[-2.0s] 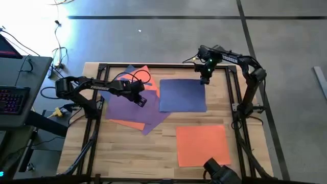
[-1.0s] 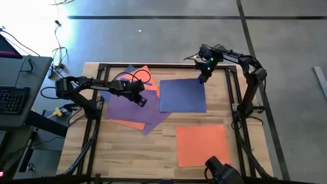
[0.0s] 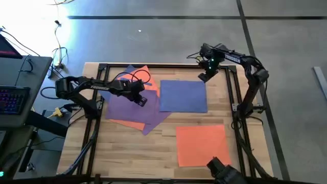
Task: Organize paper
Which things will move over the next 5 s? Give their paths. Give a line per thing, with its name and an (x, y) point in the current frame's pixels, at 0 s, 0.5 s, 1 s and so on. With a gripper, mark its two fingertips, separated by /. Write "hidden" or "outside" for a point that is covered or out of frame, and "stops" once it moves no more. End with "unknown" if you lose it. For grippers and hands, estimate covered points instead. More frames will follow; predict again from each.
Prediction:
blue paper sheet: (183, 96) (183, 96) (183, 96) (191, 93) (201, 88) (204, 87) stops
left gripper: (141, 106)/(143, 107) (146, 104)/(148, 105) (150, 102)/(152, 102) (148, 101)/(150, 102) (146, 103)/(148, 103) (138, 106)/(141, 106) (128, 119)/(130, 119) (128, 121)/(130, 121) (128, 124)/(130, 124) stops
right gripper: (198, 77)/(204, 82) (189, 91)/(195, 96) (180, 105)/(186, 109) (185, 103)/(191, 107) (194, 96)/(200, 99) (188, 91)/(194, 95) (161, 87)/(166, 92) (153, 87)/(158, 93) (152, 96)/(156, 102) (150, 98)/(154, 104) (148, 98)/(153, 104)

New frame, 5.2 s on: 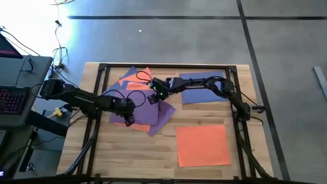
purple paper sheet: (135, 107) (136, 108) (136, 108) (136, 109) (136, 109) (137, 109) (137, 109) (137, 109) (137, 109) (137, 109) (138, 115)
left gripper: (127, 126)/(129, 126) (127, 126)/(129, 126) (127, 126)/(129, 127) (127, 126)/(129, 127) (127, 127)/(129, 127) (127, 127)/(129, 127) (127, 127)/(129, 127) (127, 127)/(129, 127) (127, 127)/(129, 127) (127, 127)/(129, 127) (123, 109)/(125, 108)
right gripper: (148, 98)/(152, 104) (149, 99)/(153, 105) (151, 100)/(155, 106) (150, 99)/(155, 106) (150, 98)/(154, 105) (153, 96)/(157, 103) (152, 96)/(156, 103) (152, 98)/(156, 104) (152, 99)/(155, 106) (151, 101)/(155, 107) (148, 112)/(151, 116)

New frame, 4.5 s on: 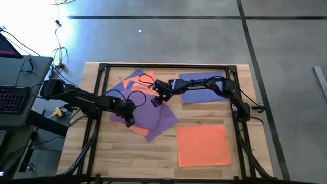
purple paper sheet: (137, 109) (138, 115) (139, 121) (136, 134) (138, 146) (144, 155) (136, 152) (127, 153) (124, 154) stops
left gripper: (127, 127)/(129, 127) (123, 109)/(125, 108) (120, 91)/(121, 90) (115, 76)/(116, 75) (118, 83)/(118, 82) (121, 93)/(122, 91) (118, 99)/(119, 97) (117, 103)/(118, 101) (117, 104)/(118, 103) (118, 103)/(119, 102) (121, 109)/(123, 108)
right gripper: (151, 101)/(155, 107) (148, 112)/(151, 116) (144, 122)/(146, 124) (140, 133)/(142, 134) (146, 135)/(147, 136) (153, 134)/(154, 136) (151, 136)/(152, 138) (145, 139)/(146, 141) (141, 137)/(142, 142) (142, 125)/(145, 133) (152, 109)/(156, 115)

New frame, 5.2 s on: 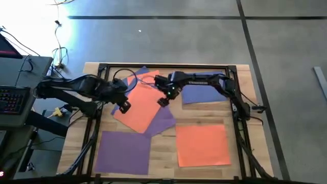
purple paper sheet: (149, 112) (149, 112) (147, 112) (144, 113) (153, 109) (170, 103) (162, 92) (131, 114) (125, 137) (118, 150) (112, 153)
orange paper sheet: (141, 106) (141, 106) (139, 107) (137, 107) (141, 106) (148, 106) stops
blue paper sheet: (137, 103) (137, 103) (136, 103) (134, 103) (138, 104) (145, 104) stops
left gripper: (123, 113)/(125, 113) (130, 111)/(133, 111) (134, 112)/(137, 111) (134, 111)/(137, 110) (130, 107)/(133, 106) (125, 101)/(127, 100) (121, 90)/(122, 89) (102, 78)/(103, 76) (95, 77)/(95, 76) (92, 79)/(92, 78) (92, 79)/(92, 77)
right gripper: (157, 102)/(163, 107) (163, 112)/(167, 119) (164, 114)/(167, 124) (163, 117)/(164, 124) (168, 110)/(169, 114) (177, 94)/(179, 96) (162, 89)/(163, 90) (129, 117)/(130, 118) (126, 134)/(127, 135) (125, 140)/(126, 142) (134, 135)/(135, 137)

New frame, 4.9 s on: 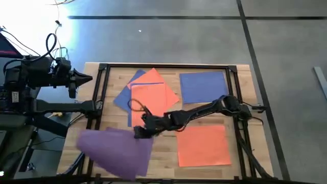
purple paper sheet: (110, 153) (121, 152) (129, 152) (127, 158) (127, 151) (125, 150) stops
right gripper: (134, 135)/(135, 137) (132, 131)/(133, 133) (136, 130)/(137, 132) (140, 135)/(141, 137) (145, 135)/(146, 137) (145, 131)/(146, 133) (144, 131)/(145, 133) (144, 130)/(146, 133) (143, 131)/(146, 137) (141, 136)/(144, 146) (140, 144)/(143, 151)

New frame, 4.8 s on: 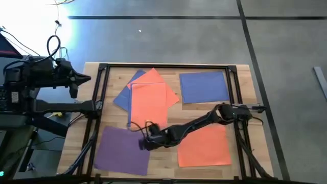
orange paper sheet: (153, 93) (153, 93) (153, 93) (153, 93) (153, 93) (153, 93) (153, 93) (153, 93) (156, 93) (160, 94) (159, 93)
blue paper sheet: (141, 95) (141, 95) (141, 95) (141, 95) (141, 95) (141, 95) (141, 95) (141, 95) (144, 95) (148, 95) (147, 95)
left gripper: (91, 79)/(91, 77) (91, 79)/(91, 77) (91, 79)/(91, 77) (93, 79)/(93, 78) (96, 80)/(96, 78) (113, 87)/(113, 85) (126, 102)/(128, 100) (129, 117)/(132, 116) (134, 119)/(137, 118) stops
right gripper: (139, 141)/(141, 149) (140, 148)/(145, 154) (142, 155)/(149, 158) (144, 150)/(151, 152) (146, 136)/(153, 141) (161, 125)/(168, 131) (169, 116)/(174, 122) (165, 108)/(166, 116) (163, 106)/(163, 114) (163, 108)/(163, 117) (163, 109)/(163, 118)

